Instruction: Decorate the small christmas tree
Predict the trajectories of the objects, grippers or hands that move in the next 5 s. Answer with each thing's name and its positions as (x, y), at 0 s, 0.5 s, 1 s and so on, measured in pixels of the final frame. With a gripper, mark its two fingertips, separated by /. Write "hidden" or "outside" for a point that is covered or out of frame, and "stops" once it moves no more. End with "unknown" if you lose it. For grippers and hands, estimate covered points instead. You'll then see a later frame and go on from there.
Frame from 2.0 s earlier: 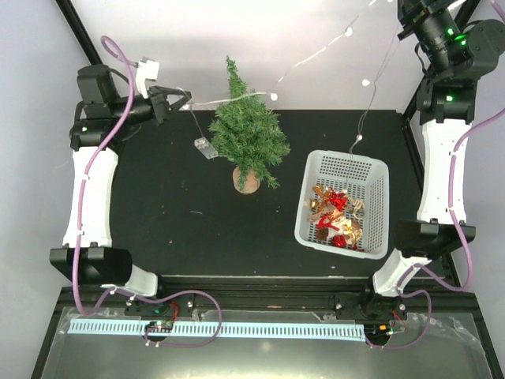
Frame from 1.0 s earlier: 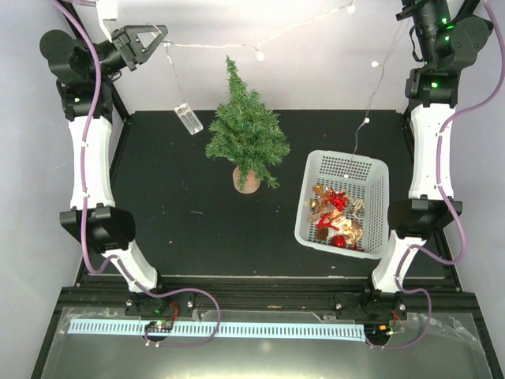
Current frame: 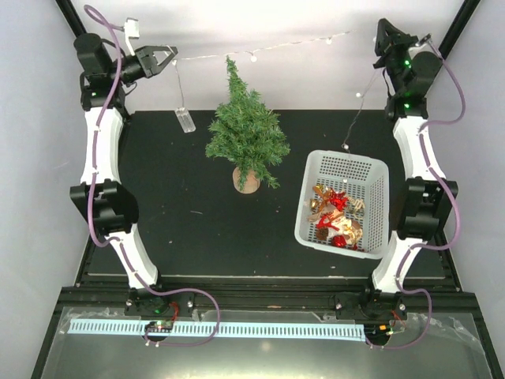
white bulb string lights with battery box: (264, 62) (276, 83) (300, 87) (315, 95) (319, 104) (316, 123) (294, 134) (285, 140) (281, 145) (280, 155) (278, 164)
robot's left gripper: (175, 50)/(175, 50) (197, 85)/(197, 85) (211, 95)/(211, 95) (216, 104)/(217, 105) (213, 106)/(217, 108) (203, 103)/(212, 104) (195, 98)/(206, 101) (189, 99)/(202, 107) (216, 126)/(225, 149) (253, 139)/(255, 163) (274, 147)/(273, 167)
robot's right gripper: (384, 21)/(384, 21) (405, 33)/(405, 33) (429, 48)/(429, 48) (436, 56)/(436, 56) (433, 76)/(433, 76) (418, 110)/(418, 110) (373, 113)/(373, 113) (338, 124)/(338, 124) (309, 134)/(309, 134) (285, 142)/(285, 142) (279, 141)/(279, 141)

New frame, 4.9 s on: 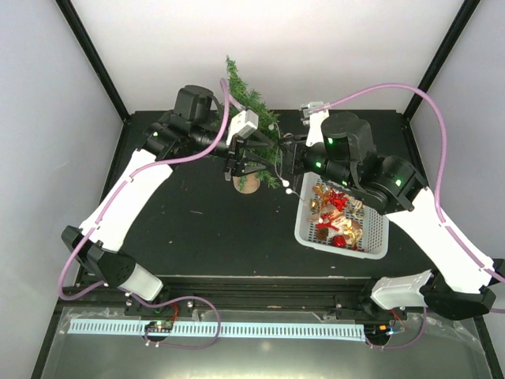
white bulb string lights with battery box: (279, 163) (276, 168) (274, 168) (265, 164) (257, 162) (255, 162) stops
robot's left gripper: (273, 146)/(272, 166) (283, 156)/(282, 170) (282, 163)/(282, 163) (263, 166)/(263, 166) (251, 159)/(251, 159) (248, 156)/(248, 156) (246, 153)/(246, 153) stops
robot's right gripper: (280, 142)/(280, 142) (276, 139)/(276, 139) (274, 142)/(274, 142) (271, 156)/(289, 153) (286, 199)/(304, 199) (296, 207)/(316, 206) (293, 211)/(313, 206) (283, 209)/(302, 203) (287, 198)/(304, 194) (297, 198)/(313, 194) (307, 195)/(312, 195)

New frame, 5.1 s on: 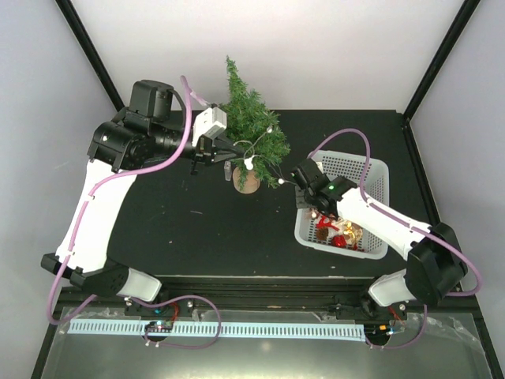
white bulb string lights with battery box: (252, 160) (252, 159) (252, 162) (256, 159) (262, 142) (265, 137) (268, 134) (269, 144) (282, 149) (270, 130) (252, 115)
robot's left gripper: (242, 153)/(242, 153) (236, 153)/(236, 153) (233, 160)/(233, 160) (221, 163)/(221, 163) (209, 152)/(209, 152) (216, 165)/(216, 165) (216, 165)/(216, 165) (229, 165)/(229, 165) (237, 188)/(237, 188) (221, 165)/(221, 165) (206, 134)/(206, 134)
robot's right gripper: (308, 194)/(308, 194) (315, 183)/(315, 183) (335, 160)/(335, 160) (357, 129)/(357, 129) (373, 85)/(373, 85) (371, 81)/(371, 81) (373, 72)/(373, 72) (378, 73)/(378, 73) (386, 78)/(386, 78) (374, 72)/(374, 72) (348, 37)/(348, 37)

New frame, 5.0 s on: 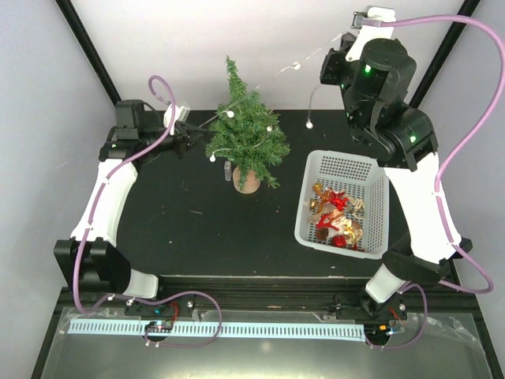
white bulb string lights with battery box: (251, 114) (244, 116) (235, 111) (232, 110) (231, 109) (233, 109) (242, 119) (253, 126) (258, 123) (256, 128) (272, 109)
robot's left gripper: (205, 133)/(205, 133) (201, 116)/(201, 116) (194, 106)/(194, 106) (192, 103)/(193, 103) (192, 102)/(192, 102) (193, 104)/(192, 103) (194, 105)/(194, 104) (196, 105)/(196, 105) (194, 100)/(194, 100) (195, 101)/(196, 104) (242, 136)/(243, 144)
robot's right gripper: (347, 36)/(347, 36) (327, 9)/(327, 9) outside outside outside outside outside outside (350, 7)/(350, 7) (349, 41)/(349, 41) (370, 31)/(370, 31)

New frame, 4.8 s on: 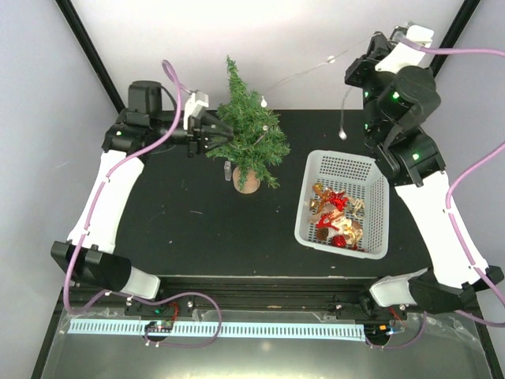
white bulb string lights with battery box: (272, 111) (272, 106) (280, 110) (275, 111) (280, 106) (281, 105) (279, 107) (271, 114) (272, 113) (277, 107) (279, 106)
robot's left gripper: (231, 130)/(232, 137) (270, 133)/(270, 143) (304, 118)/(304, 129) (314, 110)/(316, 123) (315, 108)/(319, 119) (311, 105)/(316, 118) (305, 114)/(308, 120) (305, 100)/(311, 112) (303, 108)/(309, 119) (296, 107)/(301, 117) (293, 105)/(300, 115)
robot's right gripper: (376, 35)/(376, 35) (348, 30)/(348, 30) (337, 23)/(337, 23) (336, 28)/(336, 28) (334, 28)/(334, 28) (332, 28)/(332, 28) (329, 29)/(329, 29) (323, 30)/(323, 30) stops

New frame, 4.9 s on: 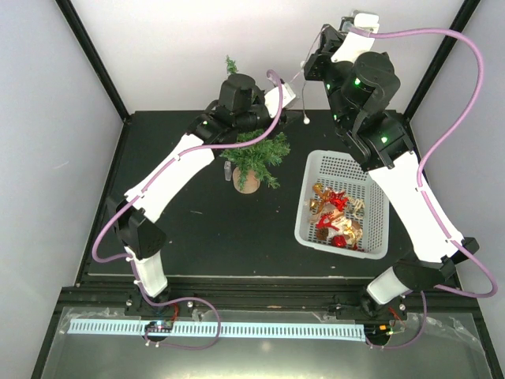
white bulb string lights with battery box: (280, 105) (275, 113) (276, 114) (277, 117) (278, 120) (277, 122) (273, 142) (259, 139) (238, 125) (215, 116) (220, 117)
robot's left gripper: (293, 105)/(299, 115) (301, 98)/(307, 109) (309, 108)/(309, 108) (308, 113)/(308, 113) (292, 126)/(292, 126) (287, 128)/(287, 128) (284, 118)/(284, 118) (276, 110)/(276, 110) (199, 47)/(199, 47) (168, 6)/(168, 6) outside
robot's right gripper: (325, 28)/(325, 28) (323, 32)/(323, 32) (325, 31)/(325, 31) (328, 39)/(330, 39) (326, 48)/(341, 52) (310, 41)/(339, 46) (313, 66)/(330, 71) (320, 72)/(342, 77) (317, 82)/(340, 87) (314, 84)/(335, 88) (306, 91)/(326, 94)

